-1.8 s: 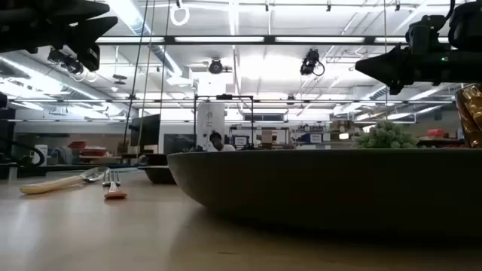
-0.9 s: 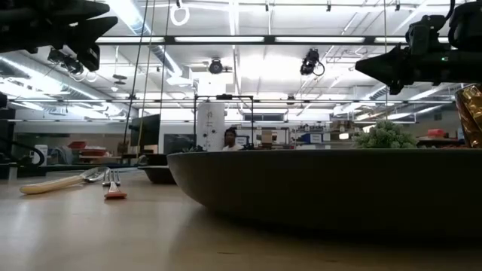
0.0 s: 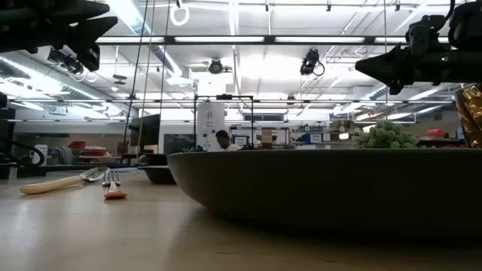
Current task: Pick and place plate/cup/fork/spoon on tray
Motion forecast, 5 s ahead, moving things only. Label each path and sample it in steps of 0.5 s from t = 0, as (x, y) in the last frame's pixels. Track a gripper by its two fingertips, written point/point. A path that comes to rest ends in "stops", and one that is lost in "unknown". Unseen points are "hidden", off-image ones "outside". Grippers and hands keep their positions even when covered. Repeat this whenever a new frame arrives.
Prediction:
robot's left gripper: (117, 19)/(110, 9) (118, 18)/(111, 8) (118, 53)/(111, 45) (119, 51)/(113, 43) (125, 49)/(122, 40) (125, 52)/(122, 43) (125, 52)/(121, 42) (139, 61)/(137, 52) (156, 72)/(155, 63) (176, 77)/(175, 69) (181, 74)/(179, 66)
robot's right gripper: (355, 65)/(355, 67) (360, 46)/(360, 48) (361, 39)/(360, 43) (355, 48)/(354, 53) (339, 49)/(339, 53) (324, 58)/(324, 61) (352, 66)/(353, 69) (440, 71)/(441, 72) outside outside outside

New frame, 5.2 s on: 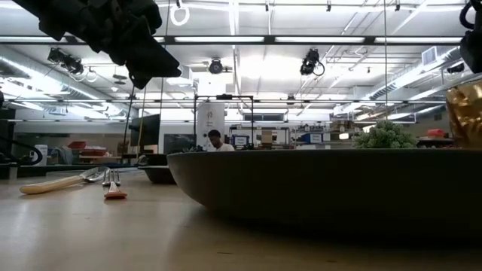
amber textured cup: (477, 137) (435, 136) (401, 137) (401, 137) (401, 137) (401, 137) (401, 137) (386, 137) (358, 137) (328, 138) (318, 138)
dark gray plate: (361, 190) (361, 190) (361, 190) (361, 190) (378, 190) (415, 192) (430, 190) (437, 190) stops
robot's left gripper: (181, 74)/(179, 66) (191, 63)/(189, 54) (204, 83)/(202, 75) (201, 78)/(199, 68) (206, 72)/(205, 63) (210, 61)/(208, 51) (231, 58)/(229, 47) (255, 80)/(255, 72) (250, 89)/(250, 75) (247, 85)/(245, 74) (228, 87)/(225, 77)
robot's right gripper: outside outside (469, 156)/(469, 156) (442, 117)/(442, 117) outside outside outside (471, 143)/(470, 143) (402, 157)/(402, 157) (356, 163)/(356, 163) (349, 170)/(349, 170)

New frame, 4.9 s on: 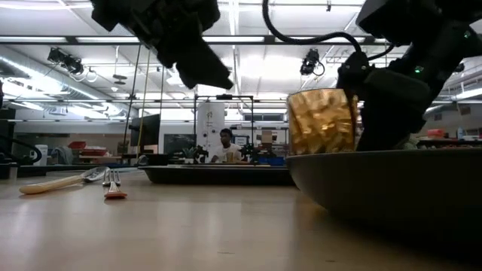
amber textured cup: (323, 138) (284, 136) (284, 136) (284, 136) (281, 136) (274, 137) (271, 136) (283, 112) (300, 90) (295, 128) (297, 144)
robot's left gripper: (230, 87)/(227, 78) (222, 92)/(219, 82) (236, 92)/(237, 82) (254, 104)/(261, 92) (265, 112)/(274, 99) (267, 123)/(274, 114) (268, 119)/(271, 115) (279, 101)/(279, 101) (293, 74)/(293, 74) (284, 126)/(284, 126) (288, 131)/(288, 131)
robot's right gripper: (353, 169)/(353, 169) (325, 172)/(325, 172) (335, 142)/(335, 142) (345, 111)/(345, 111) (356, 106)/(356, 106) (357, 91)/(357, 91) (356, 84)/(356, 84) (357, 82)/(357, 82) (350, 65)/(351, 66) (346, 72)/(346, 72) (341, 74)/(341, 74)

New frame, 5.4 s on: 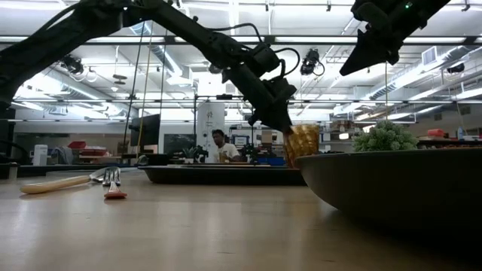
amber textured cup: (302, 149) (303, 149) (305, 150) (313, 150) (318, 150) stops
robot's left gripper: (291, 133)/(295, 132) (283, 113)/(286, 110) (287, 144)/(291, 142) (297, 151)/(303, 149) (305, 140)/(312, 139) (303, 141)/(308, 140) (325, 123)/(327, 123) (331, 122)/(332, 122) (335, 120)/(336, 120) (328, 117)/(329, 117) (314, 118)/(315, 118)
robot's right gripper: (341, 72)/(342, 73) (344, 72)/(345, 72) (345, 68)/(345, 68) (343, 66)/(343, 66) (343, 66)/(343, 66) (343, 65)/(343, 65) (354, 69)/(354, 69) (359, 57)/(359, 57) (361, 59)/(361, 59) (361, 58)/(361, 58) (367, 53)/(367, 54)

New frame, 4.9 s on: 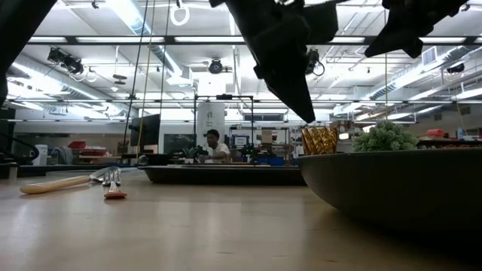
dark gray plate: (445, 190) (445, 190) (445, 190) (445, 190) (445, 190) (440, 191) (421, 179) (389, 117) (332, 136) (321, 149) (310, 161)
robot's left gripper: (312, 120)/(312, 120) (330, 126)/(331, 126) (327, 122)/(334, 120) (318, 161)/(341, 152) (319, 174)/(335, 169) (323, 177)/(331, 174) (326, 169)/(327, 169) (300, 125)/(300, 125) (263, 142)/(263, 142) (251, 152)/(251, 152) (248, 152)/(255, 151)
robot's right gripper: (366, 54)/(366, 55) (367, 52)/(367, 52) (369, 47)/(369, 47) (371, 35)/(371, 35) (370, 33)/(370, 33) (370, 32)/(369, 32) (370, 32)/(370, 32) (373, 23)/(373, 23) (373, 22)/(373, 23) (372, 19)/(371, 20) (371, 19)/(371, 19)

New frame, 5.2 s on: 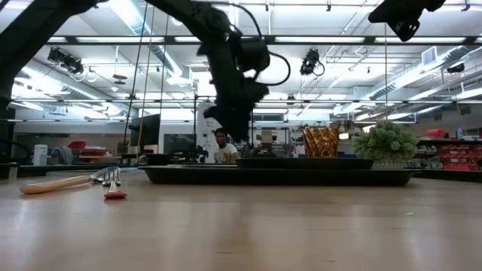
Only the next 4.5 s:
robot's left gripper: (241, 143)/(247, 141) (227, 114)/(232, 110) (205, 89)/(210, 85) (167, 73)/(171, 72) (111, 78)/(111, 84) (83, 127)/(88, 128) (93, 145)/(110, 140) (130, 138)/(157, 126) (142, 153)/(164, 142) (132, 167)/(156, 158)
robot's right gripper: (371, 19)/(371, 19) (370, 22)/(370, 22) (367, 22)/(367, 22) (349, 10)/(349, 10) (331, 14)/(331, 14) (327, 18)/(327, 19) (328, 17)/(328, 18) (326, 29)/(326, 29) (329, 19)/(329, 19) (331, 17)/(330, 18)

